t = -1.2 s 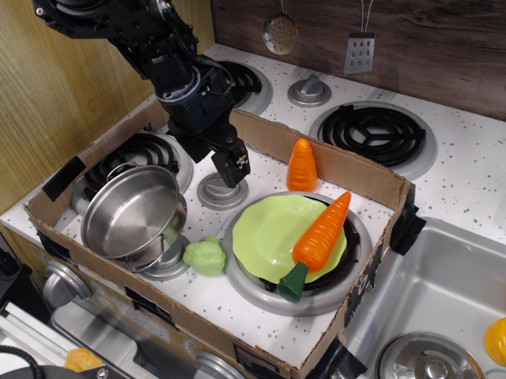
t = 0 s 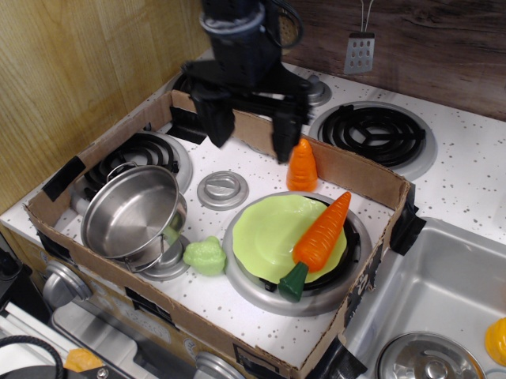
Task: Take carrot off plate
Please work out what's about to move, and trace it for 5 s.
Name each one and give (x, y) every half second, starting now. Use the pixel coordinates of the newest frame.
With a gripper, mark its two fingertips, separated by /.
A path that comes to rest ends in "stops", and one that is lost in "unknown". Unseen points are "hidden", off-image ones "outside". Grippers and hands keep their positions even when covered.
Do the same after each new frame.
orange toy carrot with green stem: (317, 245) (317, 245) (319, 247) (318, 247) (316, 246) (311, 217) (256, 172) (197, 144) (149, 133) (116, 132) (102, 138)
black robot gripper: (219, 146)/(283, 162) (278, 227)/(349, 241) (290, 254)/(362, 272) (284, 253)/(349, 272) (288, 256)/(341, 269) (285, 232)/(335, 239) (231, 184)/(277, 193) (175, 153)/(212, 164) (130, 141)/(161, 153) (97, 139)/(128, 152) (81, 142)/(113, 157)

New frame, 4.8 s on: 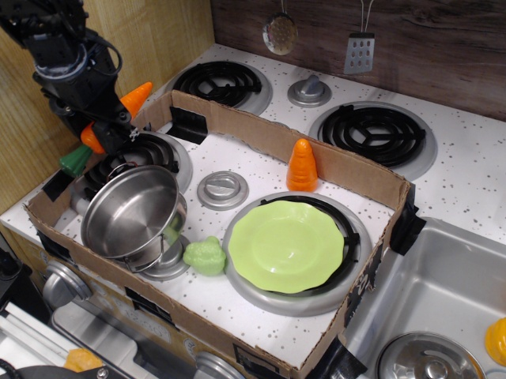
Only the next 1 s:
orange toy carrot with green stem: (103, 131) (101, 148) (100, 166)
black robot gripper: (84, 140)/(113, 153) (76, 146)/(113, 163) (68, 152)/(112, 174)

